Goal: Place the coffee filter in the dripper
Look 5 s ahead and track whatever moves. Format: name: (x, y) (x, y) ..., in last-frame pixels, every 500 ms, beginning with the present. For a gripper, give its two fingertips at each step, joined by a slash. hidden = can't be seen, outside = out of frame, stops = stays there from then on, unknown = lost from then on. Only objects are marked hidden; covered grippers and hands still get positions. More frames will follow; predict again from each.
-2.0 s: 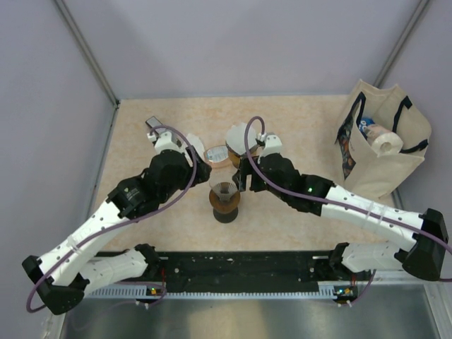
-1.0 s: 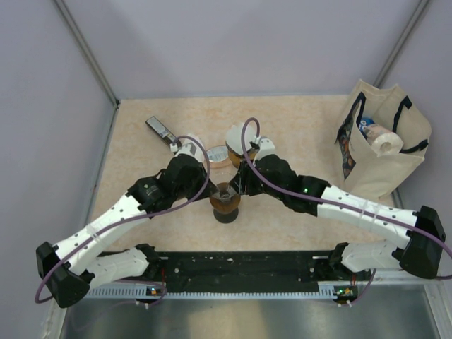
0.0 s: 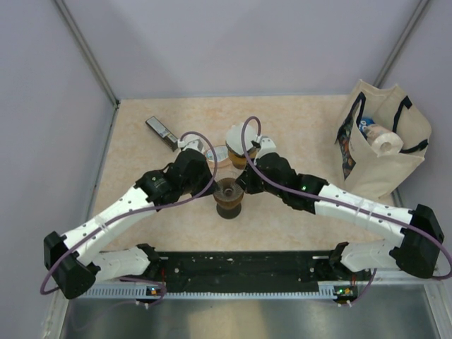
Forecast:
robot's left gripper: (217, 188)/(218, 188) (218, 190)/(219, 190) (218, 189)/(219, 188) (217, 188)/(219, 187) (216, 189)/(222, 188) (207, 185)/(225, 181) (188, 175)/(213, 169) (156, 160)/(179, 147) (174, 154)/(195, 145) (178, 153)/(196, 145) (183, 153)/(194, 148)
robot's right gripper: (237, 181)/(238, 181) (237, 181)/(238, 181) (236, 180)/(237, 180) (235, 179)/(236, 179) (233, 179)/(234, 179) (231, 184)/(238, 182) (223, 177)/(246, 170) (259, 155)/(285, 152) (284, 167)/(312, 169) stops

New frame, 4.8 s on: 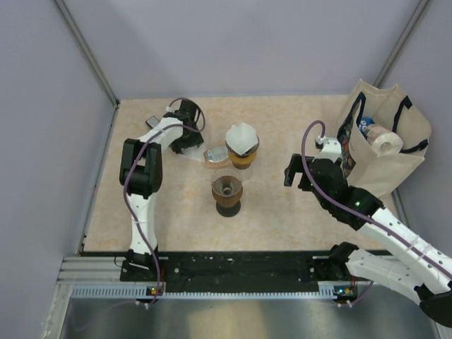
white paper coffee filter: (192, 150) (192, 148) (189, 158) (187, 172) (185, 180) (184, 181) (183, 163) (209, 169) (226, 178) (229, 174) (229, 175)
robot's left gripper: (182, 153)/(196, 147) (183, 153)/(192, 150) (177, 176)/(187, 173) (170, 177)/(186, 171) (172, 183)/(189, 177) (179, 181)/(184, 179) (178, 164)/(179, 164) (211, 161)/(212, 161) (233, 176)/(234, 176) (235, 172)/(235, 172) (233, 172)/(234, 172)
robot's right gripper: (287, 170)/(314, 172) (286, 170)/(313, 172) (287, 171)/(314, 172) (288, 171)/(315, 172) (288, 171)/(315, 172) (289, 170)/(315, 172) (282, 174)/(308, 172) (255, 182)/(268, 166) (239, 190)/(249, 172) (240, 169)/(254, 153) (238, 169)/(254, 158)

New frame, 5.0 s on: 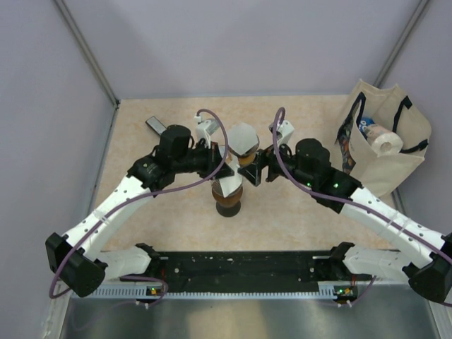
white paper coffee filter: (229, 175) (230, 176) (232, 177) (232, 177) (230, 179) (234, 192) (236, 189) stops
robot's left gripper: (233, 172)/(234, 172) (232, 174)/(233, 174) (234, 175)/(234, 176) (234, 175)/(234, 176) (228, 172)/(238, 177) (218, 172)/(231, 188) (235, 188)/(235, 188) stops
robot's right gripper: (238, 169)/(254, 158) (242, 166)/(258, 157) (243, 166)/(255, 159) (241, 167)/(248, 163) (240, 170)/(240, 169) (242, 182)/(242, 182) (244, 183)/(244, 183) (259, 182)/(265, 172) (252, 189)/(257, 179) (249, 191)/(253, 180) (241, 192)/(242, 186)

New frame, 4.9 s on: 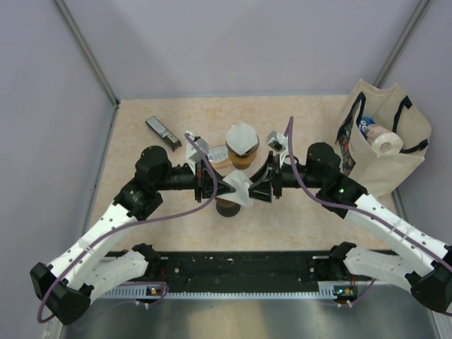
white paper coffee filter: (237, 189) (247, 172) (260, 157) (269, 153) (270, 156) (267, 155) (266, 154) (266, 154) (266, 154) (256, 160) (243, 168)
robot's left gripper: (236, 188)/(236, 188) (236, 176)/(239, 194) (237, 137)/(252, 147) (267, 155)/(280, 161) (269, 155)/(278, 160) (263, 152)/(267, 154) (259, 153)/(259, 153) (254, 150)/(254, 150) (257, 156)/(257, 156) (249, 160)/(249, 160) (232, 171)/(234, 172)
robot's right gripper: (242, 193)/(243, 185) (244, 184)/(244, 183) (273, 159)/(274, 159) (269, 159)/(269, 158) (266, 161)/(266, 161) (268, 159)/(268, 159) (275, 159)/(275, 158) (278, 156)/(280, 156) (275, 154)/(284, 153) (268, 152)/(268, 152) (248, 164)/(249, 163)

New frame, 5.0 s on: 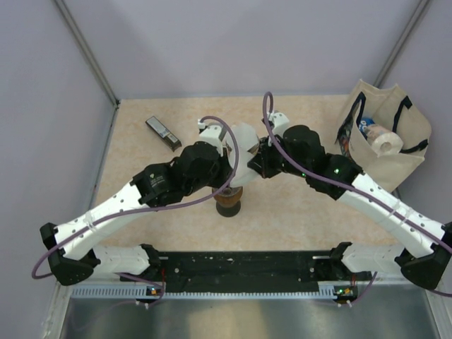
white paper coffee filter: (243, 168) (235, 177) (230, 181) (228, 180) (229, 179) (229, 179) (228, 178) (227, 178) (227, 179) stops
robot's left gripper: (232, 172)/(234, 172) (217, 181)/(226, 182) (202, 178)/(223, 178) (200, 180)/(221, 180) (201, 186)/(226, 188) (196, 186)/(222, 188) (197, 181)/(223, 183) (170, 173)/(197, 167) (154, 181)/(178, 171) stops
robot's right gripper: (248, 164)/(248, 164) (240, 172)/(241, 172) (237, 175)/(238, 175) (238, 177)/(238, 177) (237, 177)/(238, 177) (237, 177)/(238, 177) (233, 177)/(239, 173) (231, 162)/(238, 157) (222, 176)/(224, 174) (223, 183)/(224, 181) (224, 189)/(225, 188)

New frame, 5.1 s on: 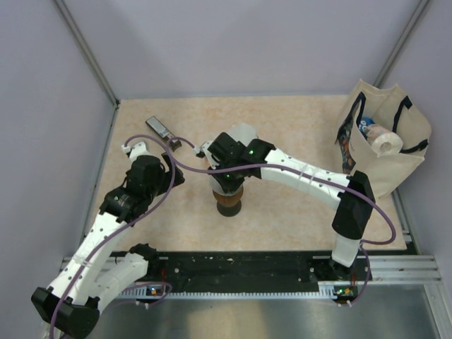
robot's left gripper: (157, 183)/(180, 172) (157, 183)/(180, 172) (157, 183)/(180, 172) (156, 183)/(180, 172) (156, 183)/(180, 172) (157, 183)/(180, 173) (157, 183)/(180, 173) (159, 183)/(182, 173) (189, 180)/(206, 176) (204, 185)/(213, 183) (208, 186)/(214, 185)

